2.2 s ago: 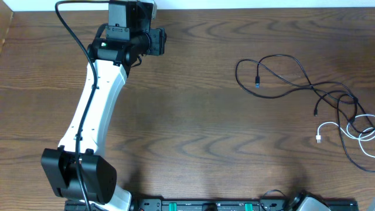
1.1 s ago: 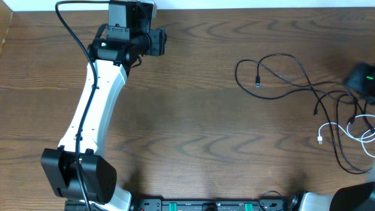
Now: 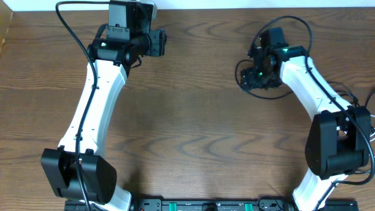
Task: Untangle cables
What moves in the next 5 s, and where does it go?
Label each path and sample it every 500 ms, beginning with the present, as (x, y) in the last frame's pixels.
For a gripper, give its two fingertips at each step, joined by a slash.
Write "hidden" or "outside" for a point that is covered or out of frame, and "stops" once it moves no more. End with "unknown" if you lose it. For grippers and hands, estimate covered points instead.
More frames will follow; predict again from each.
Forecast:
long black cable: (308, 94) (308, 94) (308, 94) (308, 94) (310, 96) (297, 91) (255, 78) (282, 75) (302, 72) (262, 72) (263, 73)
shorter black cable: (346, 123) (346, 123) (346, 123) (346, 123) (346, 123) (331, 122) (271, 117) (264, 119) (258, 120) stops
white cable: (355, 132) (355, 132) (355, 132) (355, 132) (355, 132) (351, 131) (330, 127) (311, 120) (296, 115) stops
robot's left gripper: (148, 36)/(166, 38) (148, 35)/(166, 38) (148, 35)/(166, 38) (148, 35)/(166, 38) (148, 35)/(166, 38) (148, 35)/(165, 38) (149, 34)/(166, 37) (152, 36)/(169, 39) (172, 39)/(187, 46) (209, 49)/(222, 66) (232, 62)/(241, 82)
robot's right gripper: (241, 85)/(261, 82) (237, 89)/(256, 86) (234, 93)/(253, 90) (234, 92)/(251, 89) (243, 91)/(243, 91) (237, 74)/(237, 74) (211, 35)/(211, 35) outside outside outside outside

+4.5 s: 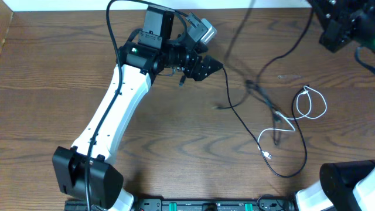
long black cable: (262, 72) (263, 73) (264, 75) (264, 76) (266, 78) (268, 79) (264, 81) (258, 82) (257, 86) (237, 88) (194, 78)
white cable: (296, 115) (296, 115) (296, 115) (296, 115) (296, 116) (296, 117) (296, 117) (296, 117) (297, 117) (291, 112) (277, 103)
robot's left gripper: (209, 49)/(222, 66) (232, 62)/(241, 82) (239, 67)/(248, 88) (230, 61)/(240, 81) (231, 62)/(241, 82) (246, 76)/(254, 96) (240, 71)/(250, 91) (229, 25)/(249, 46) (229, 24)/(234, 27) (165, 24)/(166, 24) (141, 9)/(143, 10)
robot's right gripper: outside outside outside outside (284, 9)/(284, 9) (278, 8)/(278, 8) (277, 10)/(277, 10) (276, 9)/(276, 9) (266, 7)/(266, 7) (271, 4)/(271, 4) (250, 25)/(273, 15)

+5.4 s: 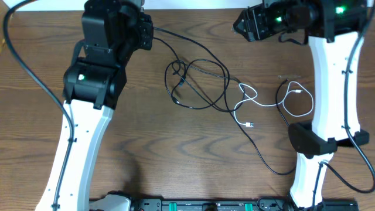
long black cable: (196, 79) (196, 83) (196, 83) (195, 83) (195, 83) (195, 83) (195, 83) (199, 81) (208, 62) (214, 52) (226, 62)
robot's left gripper: (140, 10)/(142, 10) (145, 13)/(147, 13) (146, 13)/(148, 14) (146, 11)/(147, 12) (145, 11)/(147, 11) (138, 9)/(140, 9) (138, 9)/(140, 9) (136, 9)/(138, 10) (101, 5)/(104, 5) (82, 9)/(93, 10) (115, 11)/(149, 20)
robot's right gripper: (234, 29)/(251, 22) (209, 50)/(222, 45) (190, 68)/(202, 61) (188, 76)/(201, 70) (180, 88)/(192, 81) (177, 88)/(189, 81) (181, 92)/(192, 85) (193, 93)/(193, 93) (231, 71)/(231, 71) (269, 33)/(269, 33) (272, 30)/(272, 30)

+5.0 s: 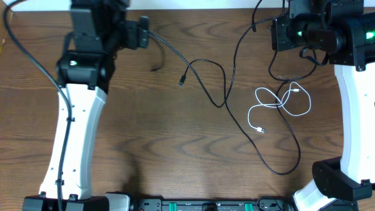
long black cable: (226, 62) (235, 65) (236, 66) (223, 69) (210, 69) (212, 70) (217, 71) (220, 74) (219, 73) (216, 67) (212, 62)
robot's left gripper: (115, 11)/(149, 20) (154, 14)/(186, 29) (157, 12)/(191, 32) (157, 11)/(191, 32) (132, 5)/(168, 22) (137, 13)/(171, 29) (135, 38)/(163, 58) (136, 60)/(161, 82) (138, 91)/(162, 112) (139, 77)/(161, 100) (148, 34)/(169, 57)
robot's right gripper: (272, 30)/(272, 30) (272, 30)/(272, 30) (270, 31)/(270, 31) (241, 44)/(241, 44) (228, 51)/(228, 51) (230, 50)/(230, 50) (232, 48)/(232, 48) (232, 47)/(232, 47) (232, 44)/(232, 44) (231, 42)/(231, 42) (232, 40)/(232, 40)

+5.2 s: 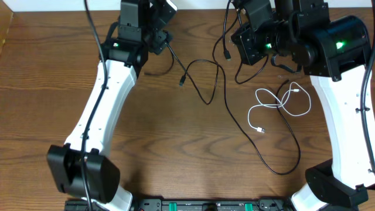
long black cable: (211, 60) (203, 59) (197, 56) (204, 68) (208, 72) (210, 73) (211, 92) (228, 101) (250, 106) (271, 112) (275, 128)
robot's left gripper: (140, 10)/(163, 32) (138, 17)/(151, 43) (114, 18)/(114, 49) (130, 32)/(125, 63) (140, 58)/(136, 89) (135, 53)/(141, 83) (125, 59)/(132, 89) outside/(143, 10) outside/(141, 9) (124, 2)/(151, 15) (127, 3)/(156, 17)
robot's right gripper: (233, 39)/(233, 39) (235, 36)/(235, 36) (238, 34)/(238, 34) (240, 34)/(240, 34) (240, 34)/(240, 34) (240, 31)/(240, 31) (239, 29)/(239, 29) (246, 27)/(246, 27) (287, 31)/(287, 31) outside outside

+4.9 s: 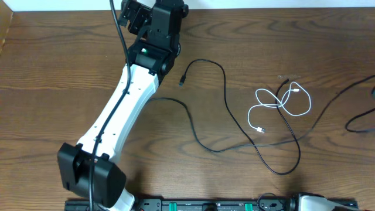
long black cable: (275, 126) (272, 134) (272, 138) (274, 140) (275, 142) (277, 143) (282, 139) stops
robot's left gripper: (127, 3)/(156, 17) (130, 5)/(159, 19) (131, 13)/(161, 26) (133, 14)/(163, 27) (135, 15)/(165, 29) (135, 15)/(165, 29) (135, 16)/(165, 30) (129, 11)/(161, 24) (121, 6)/(156, 19) stops
robot's right gripper: outside outside outside outside outside outside (344, 83)/(372, 100) (272, 82)/(301, 82) (268, 92)/(299, 88) (269, 96)/(299, 92) (266, 107)/(294, 104)

